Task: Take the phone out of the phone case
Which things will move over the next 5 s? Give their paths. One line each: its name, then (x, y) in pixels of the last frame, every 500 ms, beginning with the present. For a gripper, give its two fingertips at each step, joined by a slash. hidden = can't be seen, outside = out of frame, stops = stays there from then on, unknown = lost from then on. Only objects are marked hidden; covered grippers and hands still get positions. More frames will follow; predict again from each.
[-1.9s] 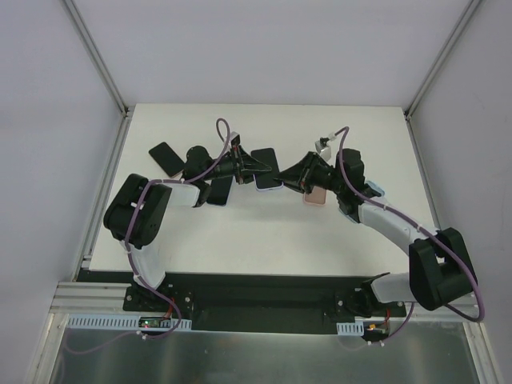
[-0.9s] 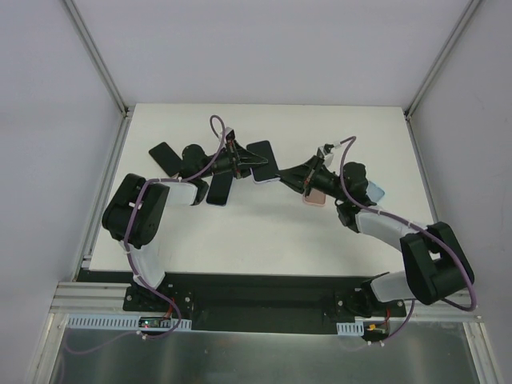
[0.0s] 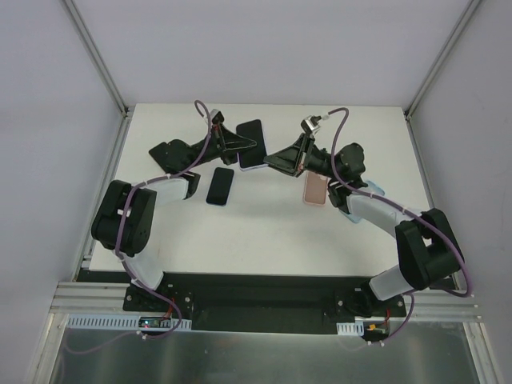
robot's left gripper: (257, 141)/(256, 140) (257, 148)/(257, 147) (259, 155)/(258, 154) (260, 158)/(259, 157) (261, 150)/(260, 149) (261, 150)/(260, 149) (260, 149)/(260, 148) (256, 142)/(255, 141) (254, 143)/(253, 142) stops
robot's right gripper: (262, 161)/(262, 162) (262, 172)/(261, 173) (260, 183)/(260, 183) (261, 191)/(261, 191) (254, 199)/(254, 199) (263, 196)/(266, 187) (260, 172)/(261, 170) (259, 163)/(258, 163) (255, 170)/(254, 169) (253, 175)/(252, 174) (252, 175)/(251, 174)

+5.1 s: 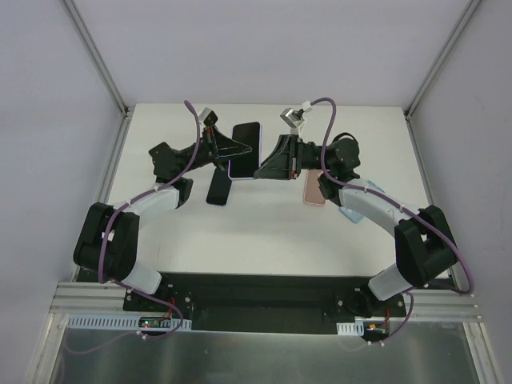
black-screen phone: (245, 150) (245, 153) (244, 162) (245, 163) (243, 152) (245, 153) (245, 153) (245, 152) (245, 153) (240, 153) (241, 153)
lavender phone case: (245, 151) (245, 153) (244, 163) (245, 163) (243, 153) (245, 154) (245, 153) (245, 153) (245, 153) (241, 154) (241, 154)
robot's left gripper: (252, 147)/(252, 146) (251, 147)/(251, 146) (252, 157)/(251, 156) (253, 158)/(252, 157) (250, 148)/(249, 147) (251, 149)/(251, 148) (252, 149)/(251, 148) (251, 148)/(251, 147) stops
robot's right gripper: (252, 175)/(251, 175) (252, 177)/(251, 175) (249, 194)/(249, 191) (247, 198)/(247, 194) (240, 186)/(240, 186) (252, 182)/(259, 177) (246, 172)/(247, 173) (245, 172)/(247, 173) (246, 174)/(247, 175) (241, 181)/(242, 179) (244, 183)/(245, 181)

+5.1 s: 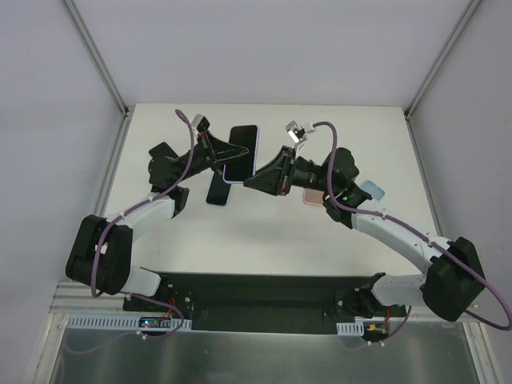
black-screen phone: (241, 154) (240, 156) (237, 152) (235, 151) (227, 145) (218, 136) (212, 133) (213, 134) (215, 138) stops
lavender phone case: (241, 154) (241, 157) (238, 153) (236, 152) (228, 146) (218, 137) (213, 134) (214, 135) (216, 138) stops
robot's left gripper: (247, 149)/(246, 148) (245, 151)/(244, 150) (241, 148)/(240, 147) (241, 148)/(240, 147) (235, 145)/(235, 144) (218, 129)/(217, 128) (217, 126)/(216, 125) (218, 127)/(217, 126) (220, 130)/(219, 129) stops
robot's right gripper: (245, 181)/(245, 179) (249, 174)/(250, 174) (259, 163)/(260, 164) (251, 162)/(252, 164) (244, 160)/(244, 161) (227, 143)/(226, 143) (225, 148)/(224, 148) (225, 150)/(224, 150) (226, 153)/(225, 153) (218, 171)/(217, 171) (233, 169)/(231, 170)

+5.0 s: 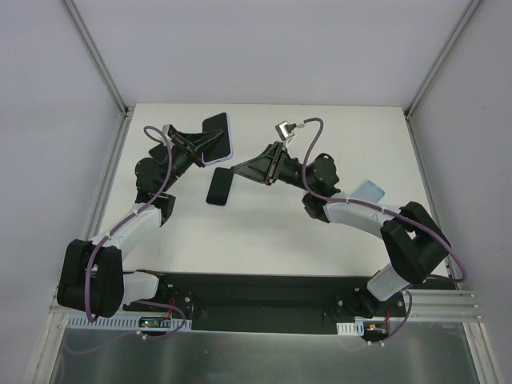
black-screen phone: (217, 138) (216, 138) (215, 138) (214, 137) (212, 136) (206, 132) (205, 130) (204, 129) (203, 127) (201, 123) (197, 116)
lavender phone case: (218, 139) (217, 138) (215, 138) (215, 138) (213, 137) (207, 133) (206, 130) (205, 130) (204, 128) (202, 123) (198, 117)
robot's left gripper: (221, 131)/(220, 130) (220, 131)/(219, 130) (219, 130)/(218, 129) (218, 130)/(217, 129) (217, 129)/(216, 128) (212, 126)/(211, 125) (210, 124)/(209, 123) (210, 123)/(209, 122) (209, 121)/(208, 121) (205, 115)/(204, 114) (202, 110)/(201, 109)
robot's right gripper: (233, 168)/(231, 169) (228, 157)/(227, 157) (225, 154)/(225, 155) (226, 152)/(226, 152) (226, 153)/(226, 153) (221, 150)/(221, 150) (221, 149)/(220, 148) (222, 147)/(221, 147) (222, 144)/(222, 144) (219, 141)/(218, 141) (218, 136)/(218, 136)

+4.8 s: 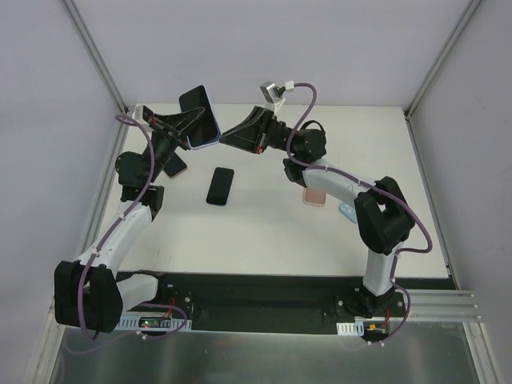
black-screen phone: (200, 117) (194, 115) (192, 117) (192, 117) (193, 118) (197, 118) (203, 119) (223, 149) (254, 154) (275, 188) (270, 204)
lavender phone case: (201, 118) (194, 116) (192, 118) (193, 119) (194, 120) (198, 120) (204, 120) (224, 151) (257, 154) (278, 189) (273, 204)
robot's left gripper: (204, 110)/(203, 109) (198, 109)/(197, 108) (196, 109)/(195, 108) (194, 111)/(193, 110) (199, 113)/(198, 112) (206, 114)/(205, 113) (211, 114)/(211, 114) (240, 157)/(241, 142) (231, 172)/(237, 162) (244, 194)/(256, 182) (248, 215)/(265, 204)
robot's right gripper: (220, 137)/(220, 137) (214, 133)/(214, 133) (211, 131)/(211, 131) (207, 129)/(208, 130) (204, 129)/(205, 131) (206, 132)/(207, 135) (210, 134)/(210, 134) (233, 165)/(233, 165) (259, 165)/(260, 165) (286, 199)/(287, 199) (279, 214)/(280, 214)

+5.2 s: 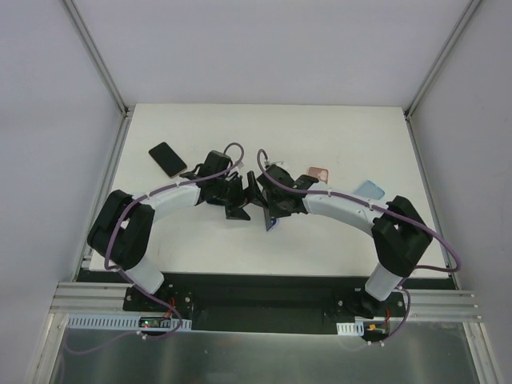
robot's left gripper: (252, 217)/(269, 206) (257, 219)/(270, 212) (258, 219)/(271, 213) (258, 219)/(268, 216) (249, 226)/(263, 222) (244, 236)/(257, 235) (252, 219)/(264, 221) (250, 219)/(265, 224) (253, 216)/(266, 220) (253, 213)/(265, 216) (259, 214)/(266, 215)
robot's right gripper: (275, 213)/(276, 213) (273, 215)/(274, 215) (274, 216)/(275, 216) (275, 216)/(276, 216) (268, 222)/(269, 222) (272, 215)/(273, 215) stops

